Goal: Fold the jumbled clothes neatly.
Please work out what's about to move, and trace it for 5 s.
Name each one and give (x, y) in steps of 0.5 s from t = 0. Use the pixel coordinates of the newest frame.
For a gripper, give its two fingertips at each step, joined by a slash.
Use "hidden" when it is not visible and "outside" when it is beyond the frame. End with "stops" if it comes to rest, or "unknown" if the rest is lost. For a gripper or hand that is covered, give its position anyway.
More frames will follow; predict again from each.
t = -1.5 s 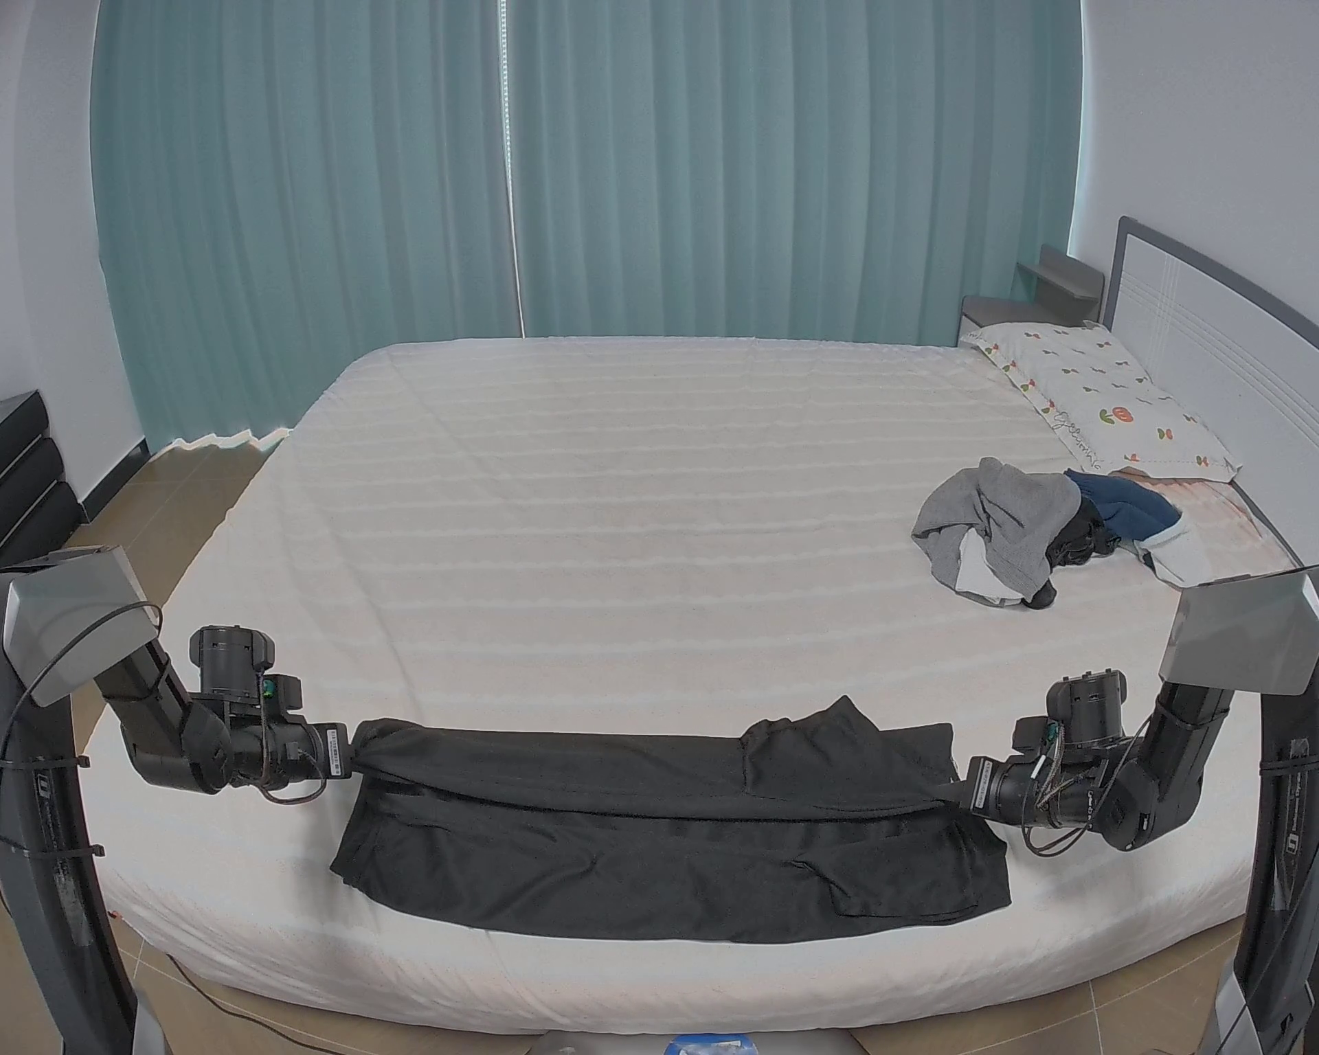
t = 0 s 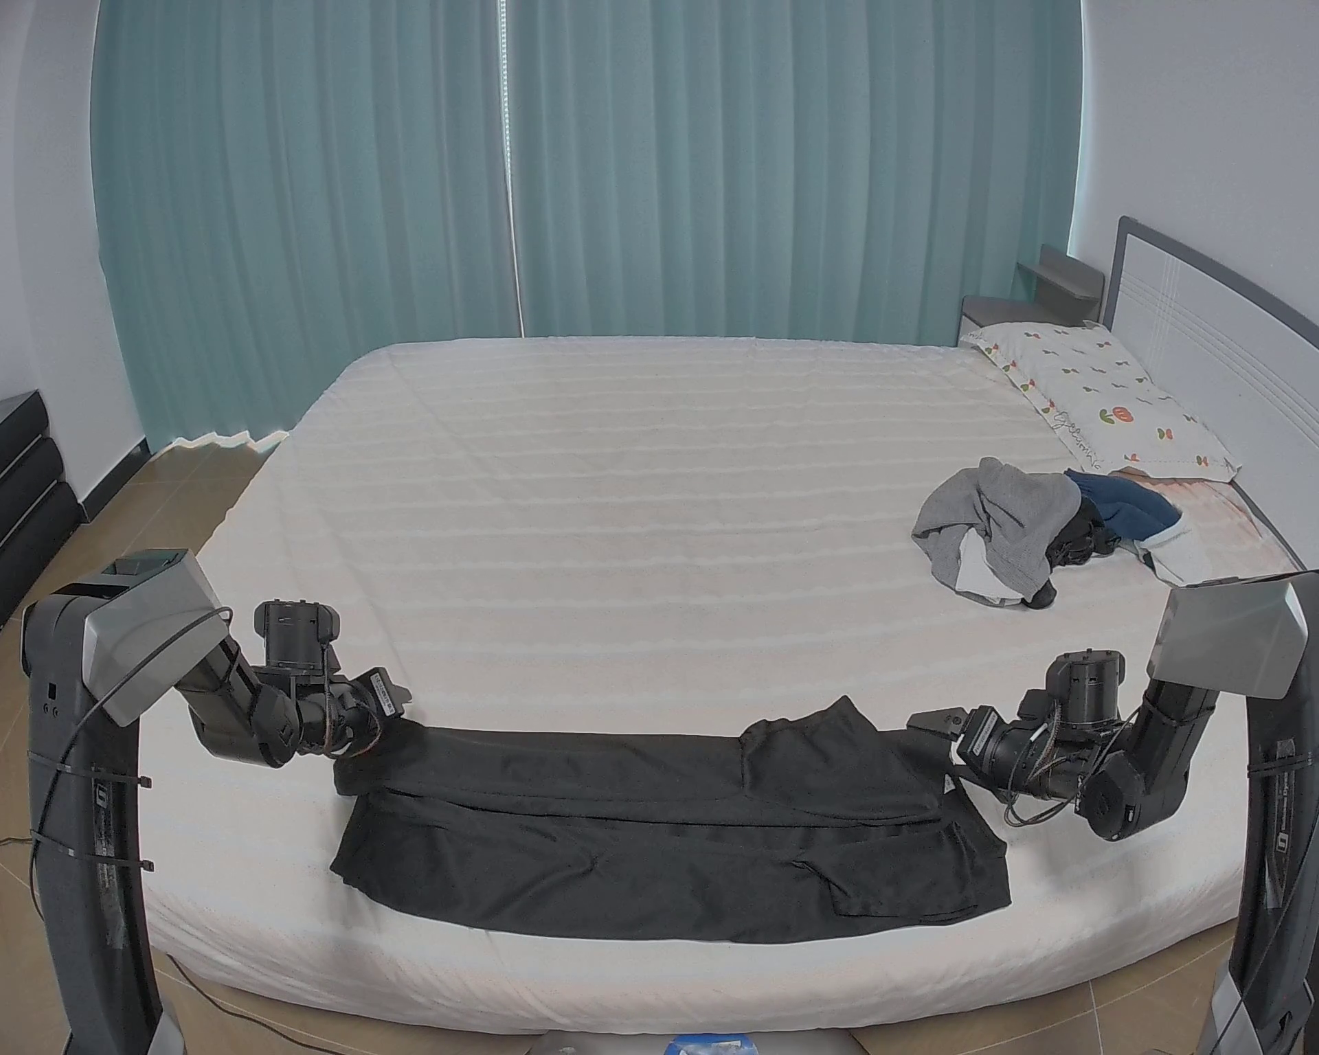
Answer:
robot's left gripper: (372, 715)/(408, 697) (365, 705)/(368, 703) (349, 712)/(352, 709) (360, 728)/(364, 726) stops
robot's right gripper: (914, 712)/(958, 758) (916, 703)/(958, 749) (917, 700)/(958, 747) (915, 697)/(957, 744) (905, 705)/(949, 748) (937, 716)/(939, 719) (926, 708)/(965, 742) (904, 743)/(955, 774) (888, 758)/(941, 782) (926, 782)/(929, 783) (948, 781)/(951, 783)

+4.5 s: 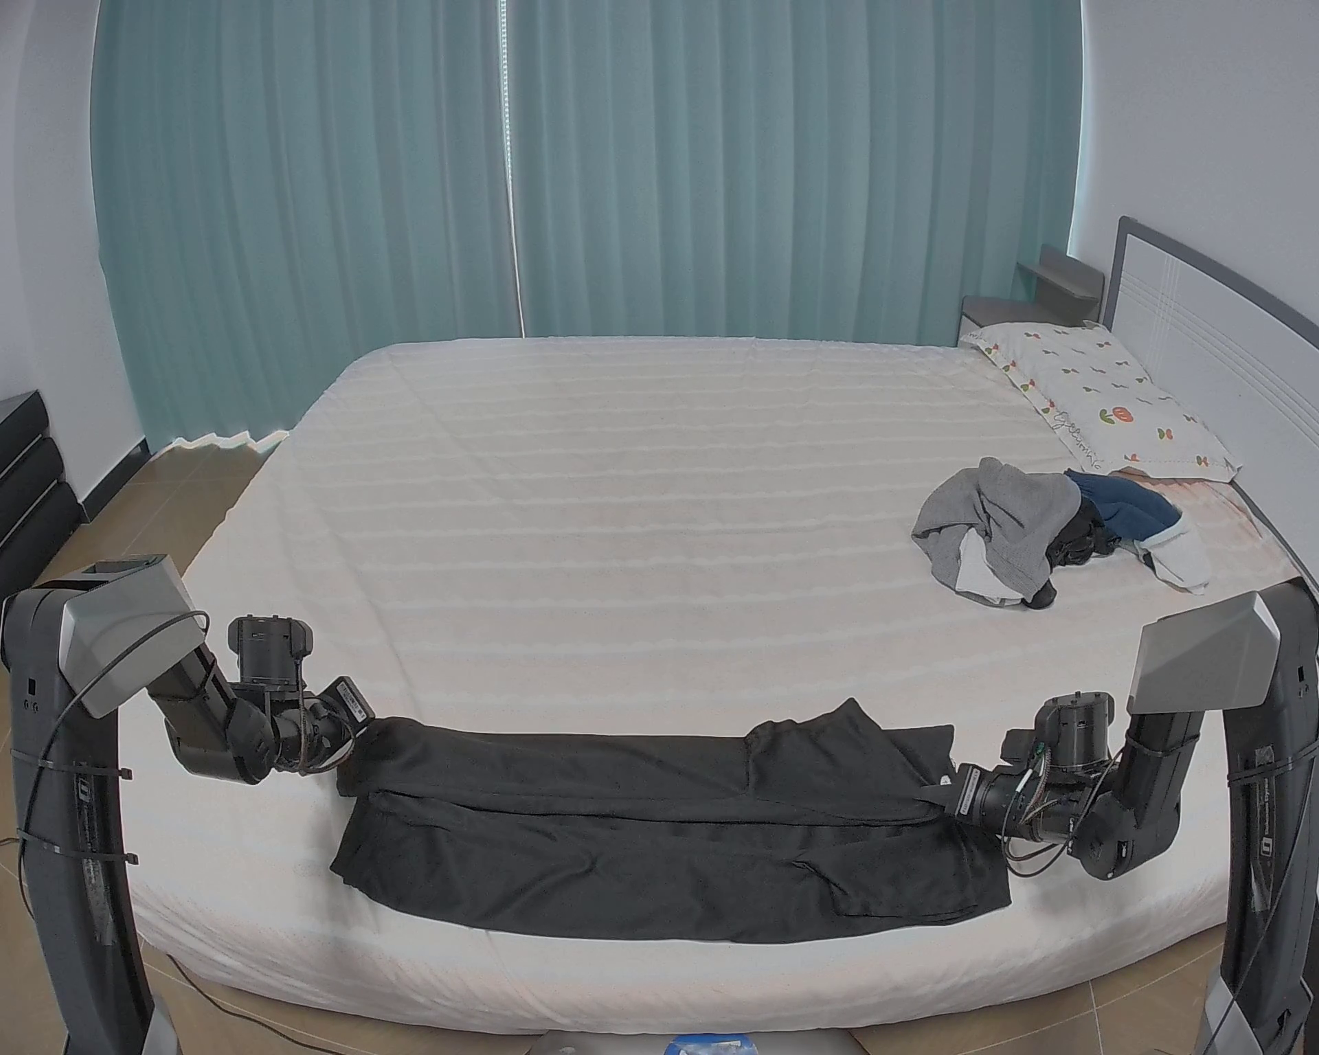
robot's left gripper: (357, 723)/(361, 720) (358, 731)/(361, 728) (365, 721)/(368, 718) (348, 725)/(404, 678) (377, 728)/(412, 704) (367, 724)/(371, 722) (354, 737)/(382, 716) (356, 761)/(413, 718) (347, 787)/(412, 757) (372, 778)/(376, 777) (346, 784)/(350, 783)
robot's right gripper: (926, 782)/(929, 783) (948, 781)/(951, 783) (950, 781)/(953, 782) (948, 789)/(951, 790) (949, 789)/(952, 790) (958, 787)/(961, 788) (954, 790)/(961, 794) (931, 769)/(979, 797) stops

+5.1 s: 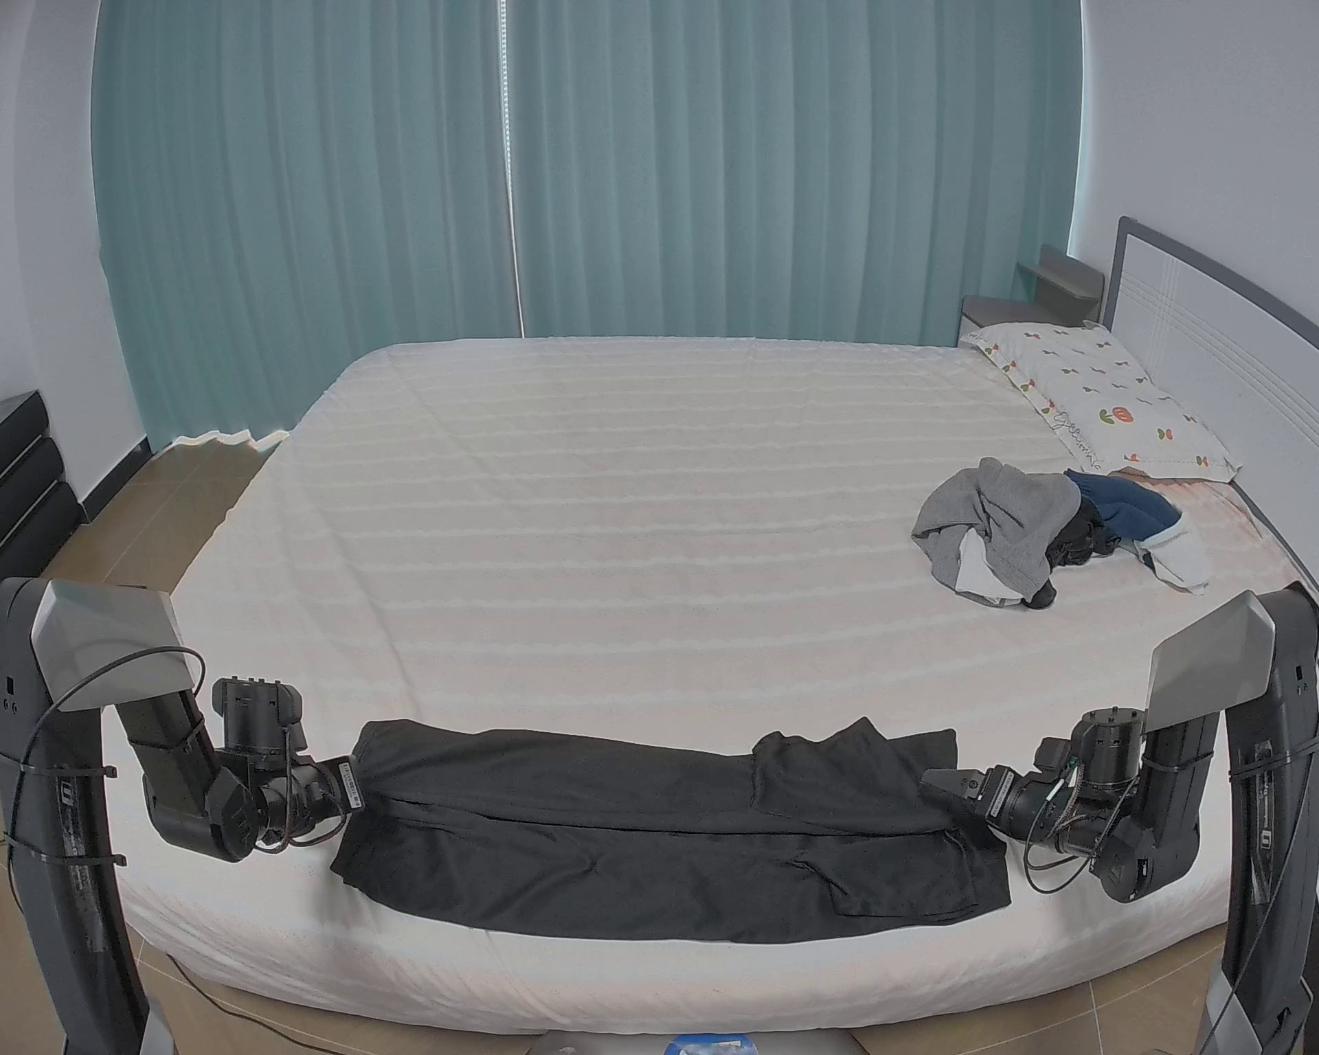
robot's left gripper: (347, 784)/(351, 783) (323, 790)/(385, 775) (344, 764)/(401, 719) stops
robot's right gripper: (930, 766)/(977, 795) (935, 754)/(981, 783) (905, 719)/(956, 748) (861, 734)/(922, 752) (903, 763)/(907, 764) (922, 772)/(925, 773) (931, 794)/(934, 795) (933, 806)/(936, 807) (892, 755)/(952, 777) (896, 756)/(910, 762) (910, 751)/(919, 754)

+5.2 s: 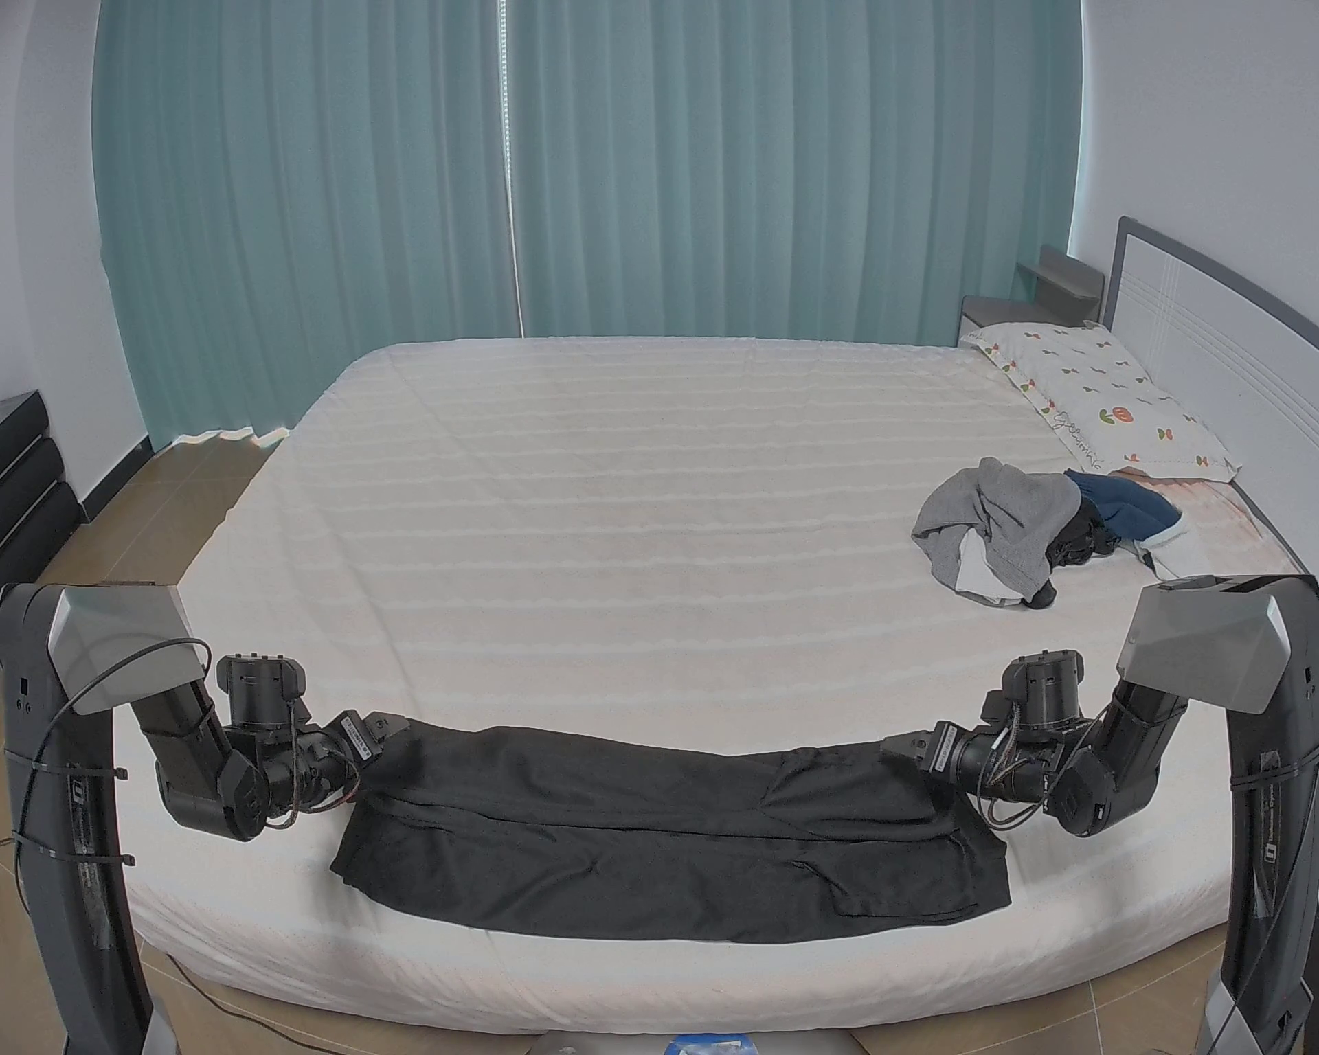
black shirt: (670, 835) (670, 835) (670, 835) (669, 835) (668, 835) (668, 835) (668, 831) (666, 792) stops
robot's left gripper: (346, 769)/(403, 724) (350, 750)/(406, 706) (367, 736)/(403, 712) (366, 713)/(369, 711) (359, 717)/(362, 714) (339, 725)/(378, 686) (313, 721)/(363, 662) (317, 783)/(364, 725) (341, 822)/(402, 780) (355, 822)/(360, 819) (347, 836)/(351, 833)
robot's right gripper: (889, 734)/(938, 757) (911, 692)/(954, 742) (914, 693)/(955, 741) (913, 706)/(954, 753) (913, 706)/(954, 754) (914, 704)/(955, 752) (926, 708)/(970, 759) (945, 752)/(981, 814) (941, 780)/(978, 841) stops

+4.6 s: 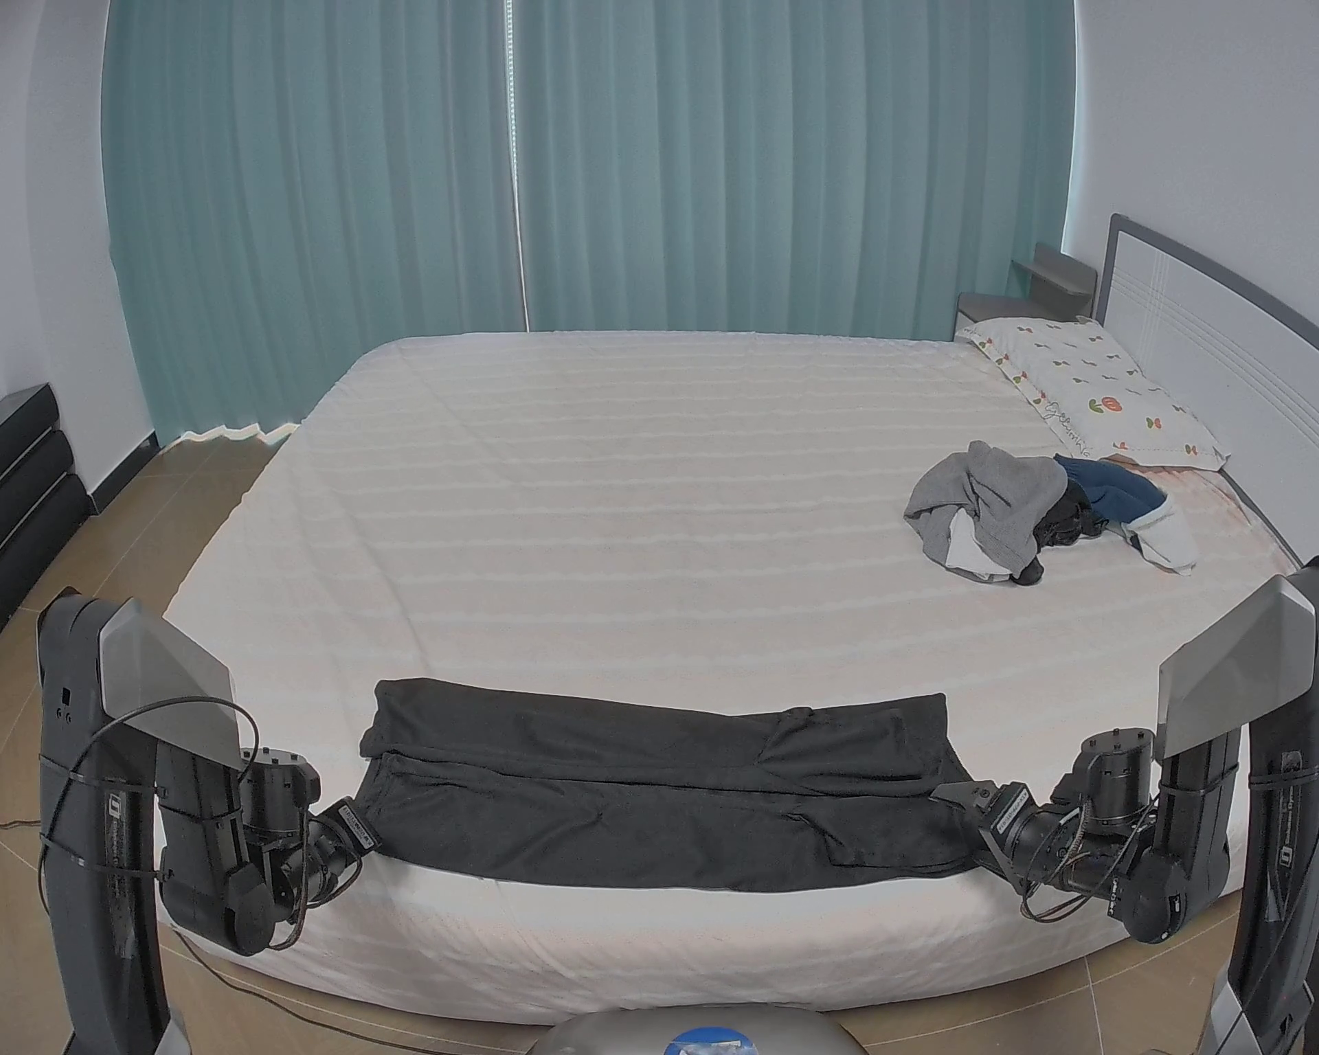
robot's left gripper: (352, 826)/(355, 823) (345, 838)/(352, 833) (312, 822)/(369, 774) (304, 766)/(363, 719) (335, 702)/(398, 657) (360, 724)/(422, 691) (353, 749)/(414, 727) (370, 756)/(433, 737) (374, 759)/(438, 742) (406, 756)/(410, 755) (402, 743)/(407, 742)

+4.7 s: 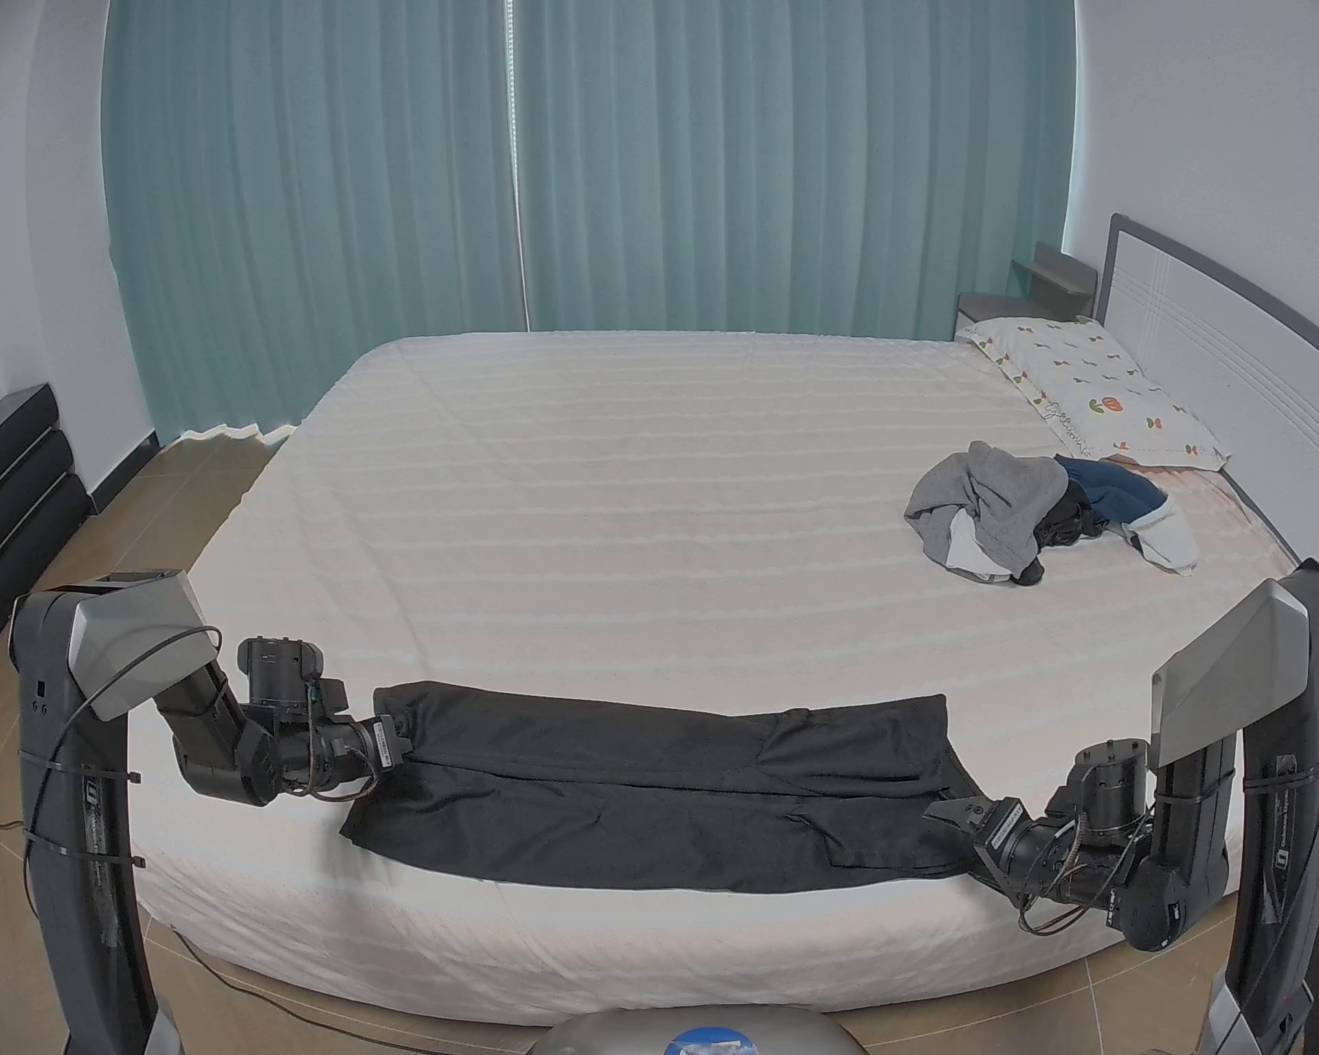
black shirt: (664, 789) (656, 788) (649, 786) (630, 786) (588, 788) (539, 792) (509, 795) (495, 798) (481, 801) (486, 805) (497, 809)
robot's left gripper: (403, 747)/(408, 746) (404, 744)/(408, 742) (413, 725)/(417, 723) (431, 720)/(436, 718) (466, 713)/(471, 710) (506, 719)/(511, 716) (539, 714)/(544, 710) (525, 743)/(592, 703) (507, 748)/(580, 692) (489, 740)/(555, 675) (446, 779)/(494, 702)

